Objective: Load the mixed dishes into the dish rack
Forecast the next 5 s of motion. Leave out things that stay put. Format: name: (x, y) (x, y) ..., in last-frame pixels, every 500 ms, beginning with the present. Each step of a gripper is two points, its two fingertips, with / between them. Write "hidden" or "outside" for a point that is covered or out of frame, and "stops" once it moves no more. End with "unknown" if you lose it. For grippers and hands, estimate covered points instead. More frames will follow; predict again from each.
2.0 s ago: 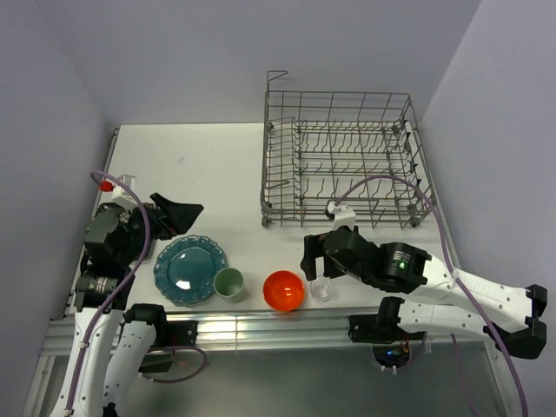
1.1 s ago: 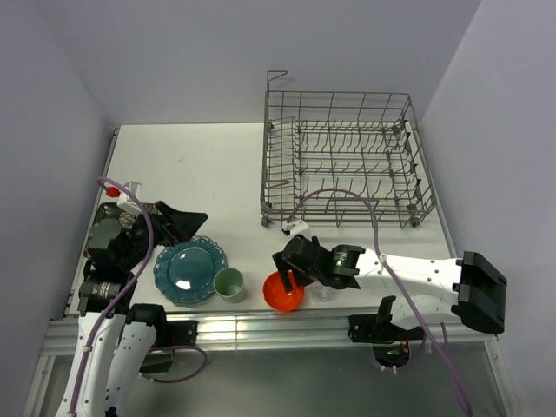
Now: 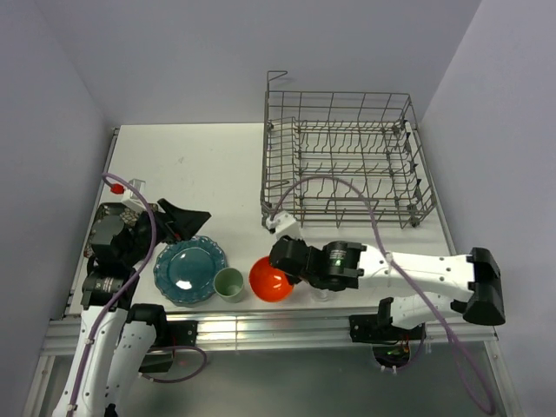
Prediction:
orange bowl: (271, 279) (322, 163) (356, 135) (364, 153) (366, 156) (368, 162) (359, 177) (355, 180) hidden hidden (349, 187)
robot's left gripper: (192, 215)/(208, 212) (195, 210)/(210, 206) (198, 214)/(212, 209) (199, 214)/(213, 211) (202, 216)/(215, 214) (204, 216)/(217, 216) (205, 217)/(217, 216) (203, 218)/(216, 216) (206, 224)/(224, 216) (206, 225)/(225, 216) (208, 245)/(229, 237)
robot's right gripper: (286, 265)/(287, 265) (352, 159)/(353, 160) (368, 132)/(370, 131) (374, 148)/(374, 147) (373, 151)/(373, 151) (377, 154)/(378, 154) (363, 163)/(363, 162) (356, 171)/(366, 156) (339, 161)/(358, 149) (340, 191)/(366, 185) (328, 183)/(361, 185)

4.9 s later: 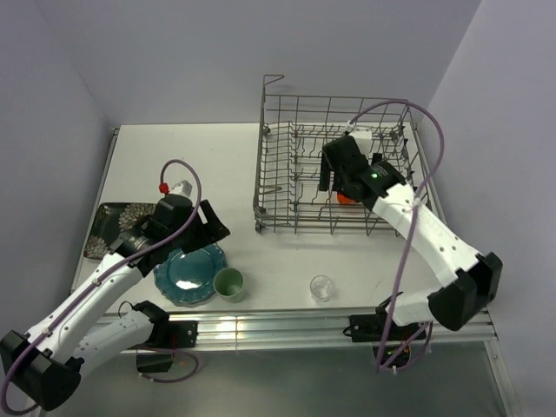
pale green cup: (229, 285) (229, 285) (235, 281) (263, 257) (287, 249) (299, 251) (305, 254) (306, 254) (324, 210) (377, 125) (381, 136)
robot's left gripper: (207, 240)/(228, 231) (207, 276)/(228, 270) (217, 285)/(225, 282) (243, 258)/(243, 258) (279, 249)/(279, 249) (286, 246)/(286, 246) (295, 249)/(295, 249) (296, 246)/(296, 251) (239, 227)/(255, 221) (233, 236)/(256, 231) (233, 237)/(257, 236)
robot's right gripper: (330, 182)/(363, 185) (316, 206)/(348, 204) (325, 223)/(357, 221) (322, 233)/(351, 229) (316, 255)/(332, 243) (323, 273)/(321, 251) (319, 271)/(313, 251) (316, 266)/(312, 250) (324, 220)/(338, 212) (363, 136)/(391, 142) (367, 135)/(392, 142)

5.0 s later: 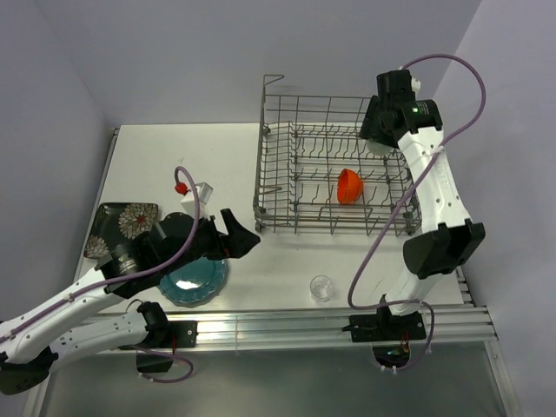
pale green cup: (381, 137) (387, 152) (380, 167) (379, 170) (377, 173) (377, 179) stops
clear drinking glass: (321, 288) (321, 288) (321, 288) (321, 288) (321, 288) (321, 288) (321, 288) (322, 288) (321, 282) (309, 256) (285, 253)
robot's left gripper: (233, 238)/(258, 237) (239, 241)/(265, 242) (239, 240)/(265, 242) (242, 241)/(268, 243) (251, 246)/(277, 249) (265, 258)/(290, 261) (286, 278)/(311, 284) (308, 281)/(328, 285) (313, 286)/(318, 286) (305, 244)/(308, 245) (289, 250)/(291, 250)
robot's right gripper: (368, 137)/(392, 144) (376, 149)/(400, 156) (370, 163)/(391, 170) (372, 159)/(393, 166) (368, 162)/(389, 170) (368, 156)/(395, 165) (341, 181)/(375, 187) (352, 217)/(384, 224) (361, 226)/(393, 232) (328, 235)/(353, 234) (311, 248)/(318, 241)

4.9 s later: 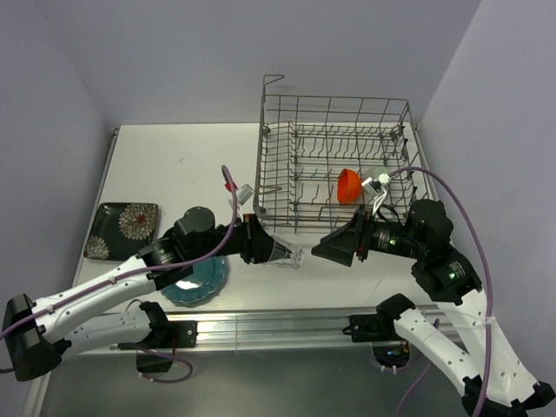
clear drinking glass: (285, 253) (287, 251) (289, 249) (286, 250) (284, 250) (283, 251) (284, 253) (287, 253) (305, 203) (325, 157) (328, 161)
robot's left gripper: (288, 251)/(290, 251) (294, 246)/(295, 247) (299, 247)/(300, 248) (298, 250)/(298, 251) (296, 251)/(296, 251) (295, 251)/(295, 251) (291, 253)/(292, 255) (265, 234)/(272, 237) (222, 227)/(240, 225) (218, 234)/(240, 229) (219, 237)/(242, 233)
robot's right gripper: (312, 248)/(320, 241) (308, 253)/(310, 246) (301, 258)/(298, 251) (287, 262)/(286, 256) (285, 261)/(285, 256) (284, 260)/(284, 256) (285, 262)/(284, 256) (289, 262)/(292, 256) (304, 217)/(318, 216) (317, 156)/(336, 158) (320, 171)/(338, 170)

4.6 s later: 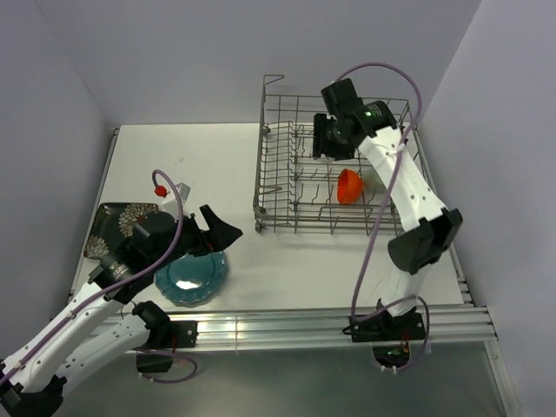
clear drinking glass: (328, 151) (328, 163) (329, 175) (330, 185) (332, 187) stops
robot's left gripper: (218, 235)/(240, 230) (220, 237)/(242, 234) (224, 237)/(246, 234) (227, 238)/(250, 235) (229, 240)/(252, 236) (226, 245)/(250, 239) (220, 254)/(245, 246) (205, 255)/(234, 247) (207, 266)/(239, 262) (199, 248)/(229, 237) (190, 236)/(217, 224)
robot's right gripper: (315, 157)/(334, 158) (322, 174)/(339, 173) (322, 184)/(339, 183) (322, 190)/(339, 190) (325, 192)/(341, 192) (317, 190)/(344, 190) (316, 177)/(345, 177) (325, 190)/(355, 188) (313, 245)/(337, 240) (279, 281)/(294, 279) (238, 281)/(242, 281)

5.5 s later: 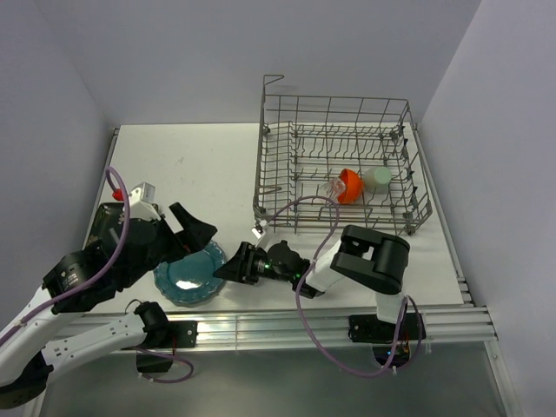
teal scalloped plate: (190, 270) (190, 270) (190, 270) (190, 270) (189, 272) (213, 280) (241, 282) (260, 272) (258, 276) (248, 284) (254, 279)
robot's left gripper: (188, 237)/(215, 227) (186, 239)/(212, 229) (187, 240)/(213, 230) (187, 240)/(213, 231) (187, 242)/(213, 232) (195, 243)/(220, 234) (212, 250)/(238, 242) (236, 256)/(261, 244) (243, 260)/(263, 239) (241, 265)/(259, 242) (245, 264)/(260, 247)
robot's right gripper: (214, 274)/(222, 277) (212, 273)/(220, 275) (215, 274)/(225, 276) (212, 274)/(220, 276) (215, 274)/(215, 274) (232, 289)/(232, 289) (273, 286)/(273, 286) (293, 276)/(293, 276) (281, 278)/(281, 278) (271, 290)/(271, 290) (275, 282)/(276, 281)

